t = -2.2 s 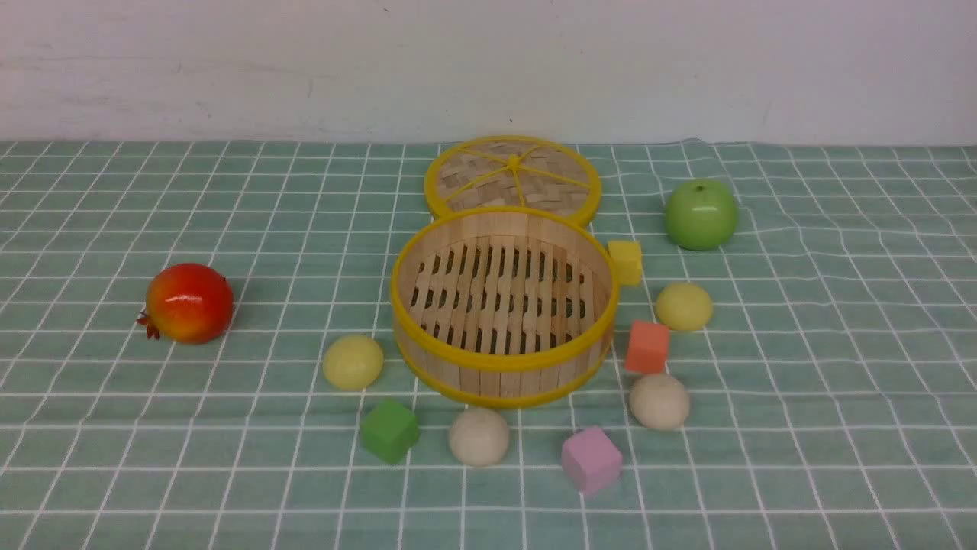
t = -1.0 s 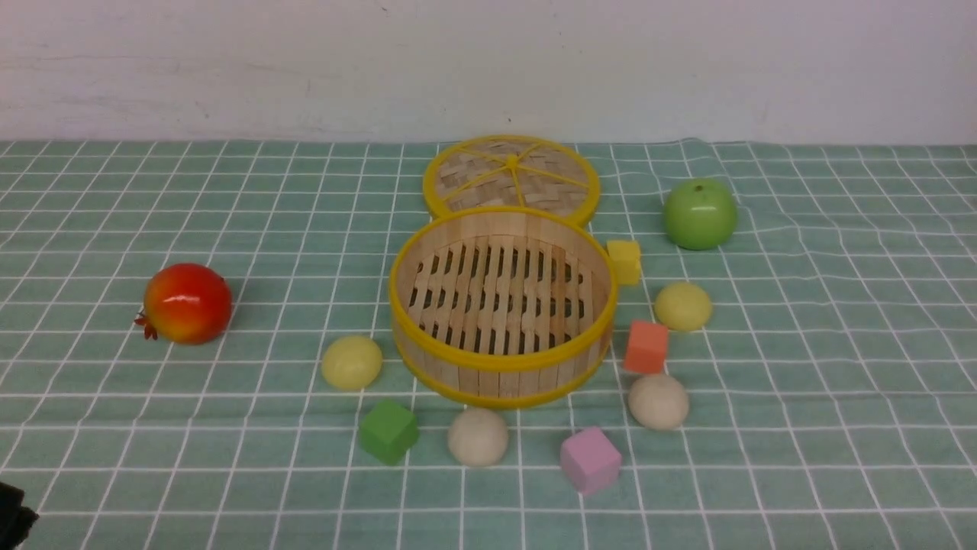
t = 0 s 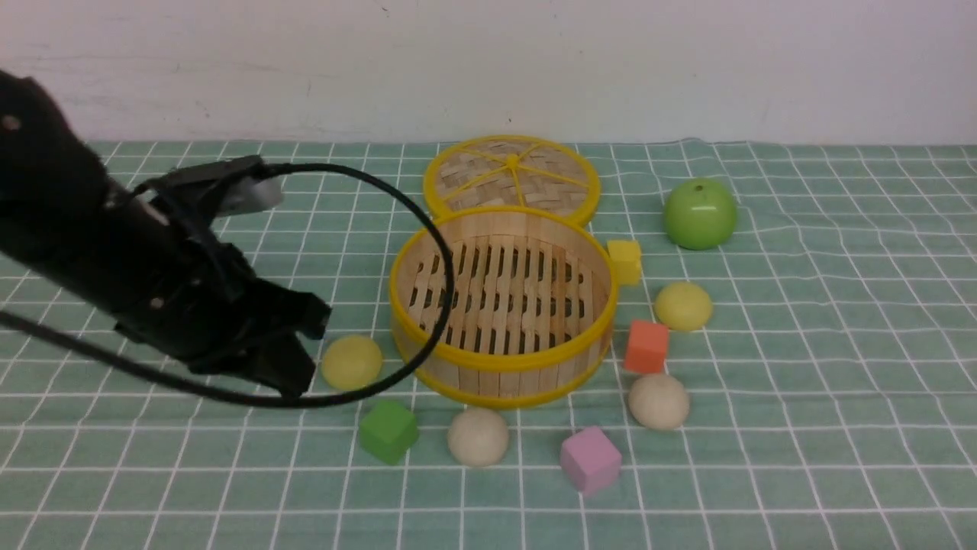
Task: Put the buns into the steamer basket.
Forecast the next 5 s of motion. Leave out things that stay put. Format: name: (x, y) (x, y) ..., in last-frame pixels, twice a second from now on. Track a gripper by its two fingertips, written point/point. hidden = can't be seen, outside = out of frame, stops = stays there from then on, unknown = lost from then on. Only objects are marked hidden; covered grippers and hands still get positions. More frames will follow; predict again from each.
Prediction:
yellow bun: (353, 362) (353, 362) (353, 362) (368, 350) (406, 319) (444, 289) (441, 290) hidden hidden hidden hidden
robot's left gripper: (295, 372)/(295, 372) (351, 315)/(351, 315) (327, 326)/(357, 330) (340, 345)/(368, 348) (362, 293)/(362, 293) (451, 268)/(452, 268) (421, 255)/(471, 261) (478, 412)/(486, 416) (475, 381)/(512, 396) (476, 397)/(514, 413) (478, 419)/(503, 429)

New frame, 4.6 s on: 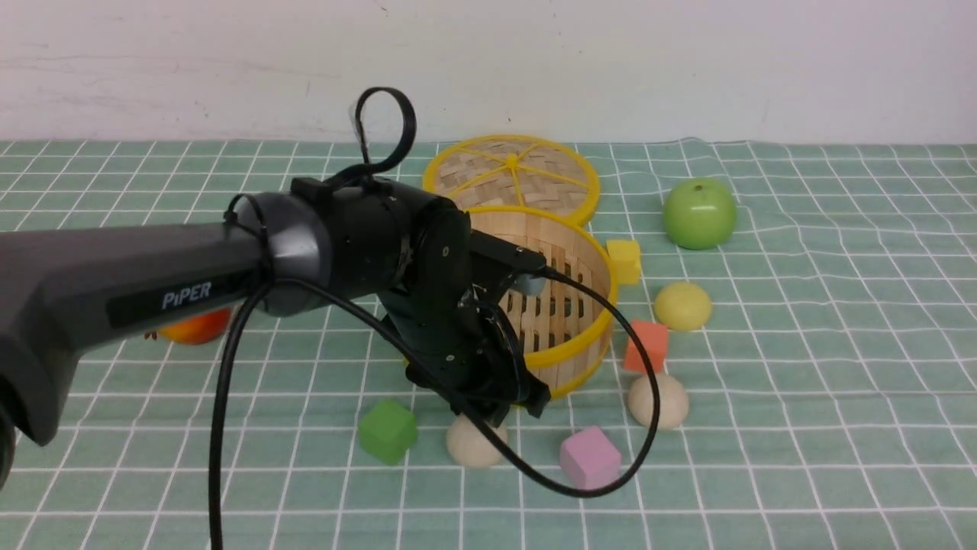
white bun: (478, 437) (473, 451) (490, 346) (495, 319) stops
robot's left gripper: (478, 396)/(515, 411) (479, 424)/(497, 432) (507, 321)/(508, 321) (504, 304)/(511, 306) (452, 241)/(517, 254) (330, 223)/(330, 223) (127, 433)/(127, 433) (106, 491)/(106, 491) stops
robot's right gripper: outside outside outside outside outside outside outside outside (878, 417)/(903, 411) (709, 379)/(730, 372) (653, 383)/(690, 373)

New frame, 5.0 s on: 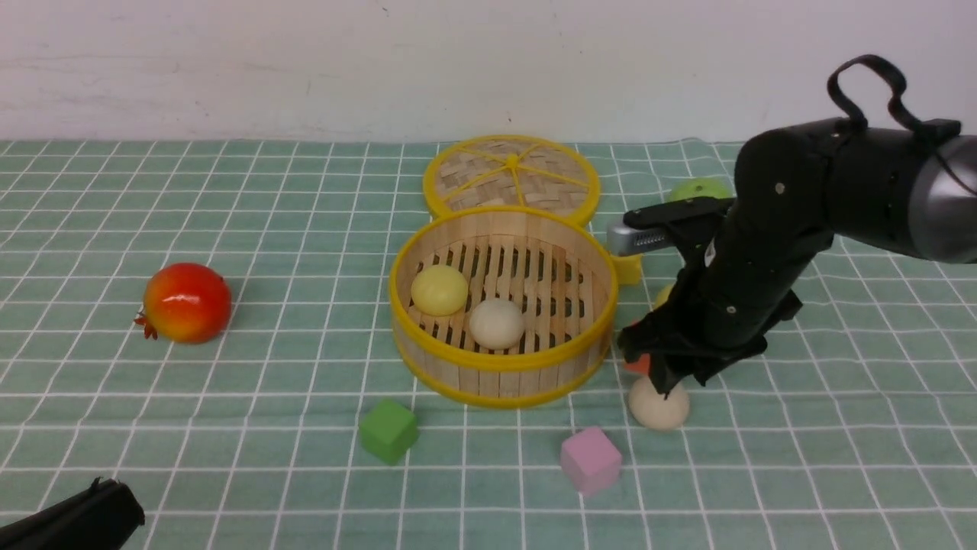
white bun: (659, 400) (660, 375) (661, 349) (597, 314) (558, 298) stops
yellow bun: (684, 307) (684, 307) (684, 307) (684, 307) (684, 307) (684, 307) (684, 307) (684, 307) (682, 307) (684, 292) (514, 228)
robot's right gripper: (653, 383)/(690, 373) (643, 389)/(677, 380) (662, 375)/(666, 374) (580, 259)/(583, 259) (549, 287)/(569, 282) (580, 235)/(622, 221) (697, 283)/(725, 278) (673, 288)/(700, 285) (668, 297)/(689, 295) (684, 273)/(686, 273) (521, 205)/(522, 205)

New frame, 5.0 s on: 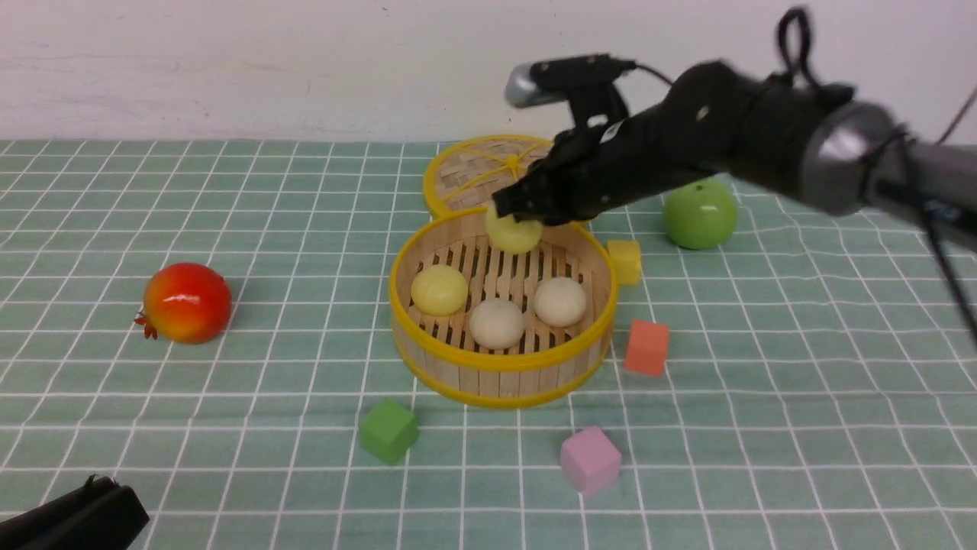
yellow bun: (514, 228) (501, 261) stops
robot's left gripper: (100, 489)/(115, 496) (99, 489)/(116, 496) (99, 489)/(116, 497) (98, 489)/(117, 497) (98, 490)/(118, 498) (100, 491)/(121, 501) (103, 496)/(126, 506) (96, 486)/(122, 498) outside outside outside
robot's right gripper: (521, 205)/(522, 205) (486, 244)/(523, 234) (686, 227)/(708, 220) (840, 307)/(840, 307) outside outside outside stops

